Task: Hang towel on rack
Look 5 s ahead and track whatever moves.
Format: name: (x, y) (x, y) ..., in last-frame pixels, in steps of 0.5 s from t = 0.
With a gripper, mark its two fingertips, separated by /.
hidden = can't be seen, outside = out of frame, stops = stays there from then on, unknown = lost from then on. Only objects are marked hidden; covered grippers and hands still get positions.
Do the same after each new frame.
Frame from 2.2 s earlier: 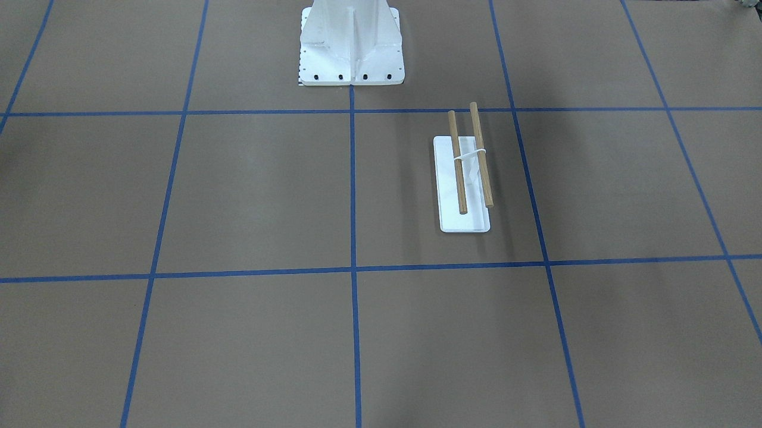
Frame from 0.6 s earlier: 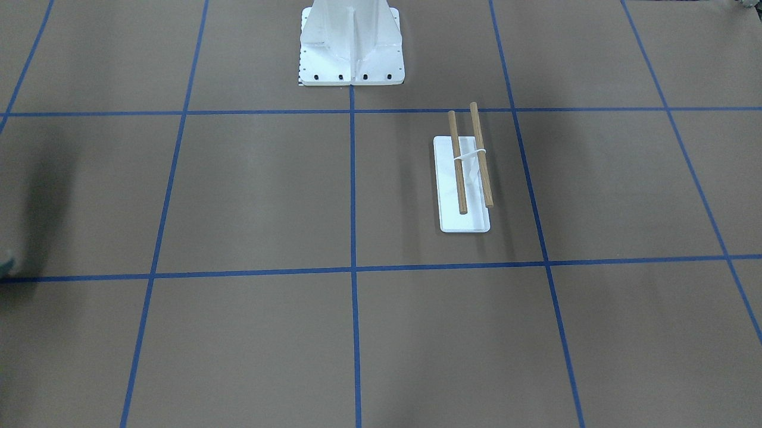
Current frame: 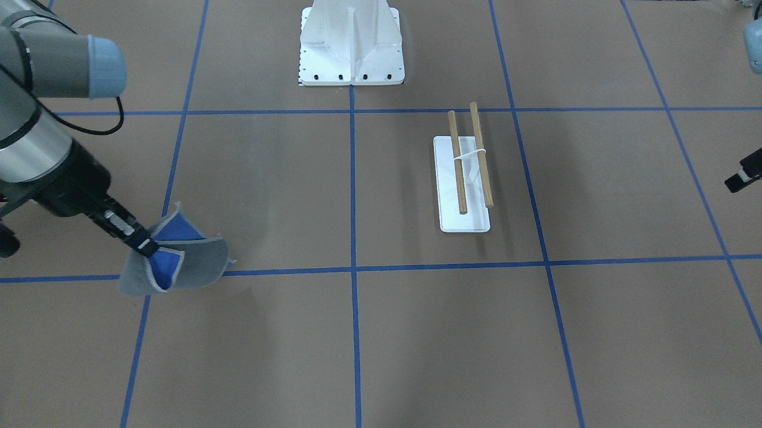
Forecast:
grey and blue towel: (176, 256) (268, 231) (360, 205) (372, 201) (381, 196) (388, 193) (390, 191) (393, 188) (395, 184) (404, 185) (438, 201)
robot's left gripper: outside/(730, 187) (638, 192)/(603, 197) (526, 201)/(487, 194) (479, 199)/(442, 174) (458, 197)/(425, 169) (446, 186)/(434, 186) (441, 191)/(451, 209) (432, 188)/(443, 207) (426, 195)/(431, 205) (428, 198)/(428, 199) (439, 189)/(439, 189)
robot's right gripper: (149, 250)/(147, 249) (276, 219)/(274, 218) (354, 193)/(352, 192) (374, 183)/(372, 182) (378, 181)/(376, 180) (379, 179)/(378, 178) (383, 176)/(382, 175) (384, 176)/(382, 175) (385, 167)/(384, 166) (383, 165)/(378, 162) (337, 151)/(309, 138)

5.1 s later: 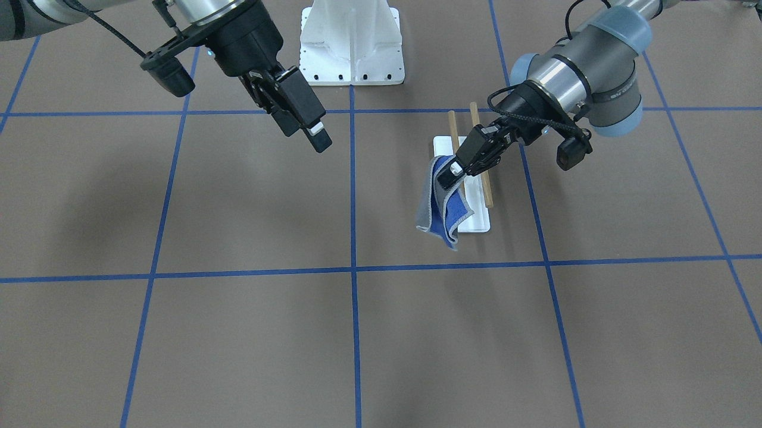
grey and blue towel: (444, 204) (431, 191) (432, 177) (431, 162) (407, 143) (403, 139) (425, 140) (454, 143) (475, 146) (486, 148) (496, 150)
robot's left gripper: (441, 186)/(441, 185) (437, 166)/(437, 165) (428, 160)/(428, 159) (424, 141)/(423, 140) (398, 122)/(398, 121) (387, 118)/(386, 117) (418, 125)/(417, 124) (452, 131)/(451, 130) (492, 135)/(492, 135) (524, 147)/(523, 147) (529, 154)/(529, 153)
robot's right gripper: (326, 149)/(297, 135) (303, 154)/(273, 141) (299, 157)/(268, 145) (289, 165)/(255, 155) (280, 170)/(247, 158) (274, 172)/(241, 160) (269, 174)/(237, 162) (269, 175)/(237, 162) (263, 181)/(231, 167) (218, 201)/(186, 185) (169, 214)/(131, 199)

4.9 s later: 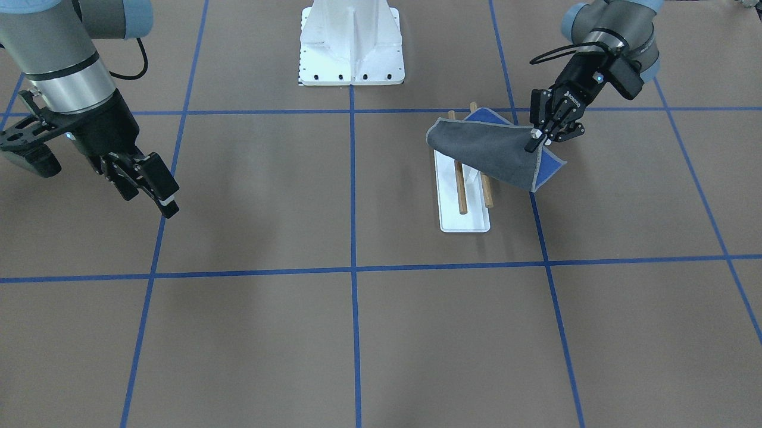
grey and blue towel: (497, 150) (494, 151) (481, 153) (474, 153) stops
robot's left gripper: (529, 153)/(528, 153) (534, 160)/(530, 156) (566, 169)/(541, 151) (601, 176)/(569, 159) (673, 195)/(638, 186) outside/(714, 190) outside/(745, 171) outside/(756, 158) outside outside outside
robot's right gripper: (172, 214)/(135, 198) (140, 217)/(98, 202) (126, 216)/(83, 202) (112, 214)/(70, 200) (81, 209)/(34, 197) (44, 204)/outside outside outside outside outside outside

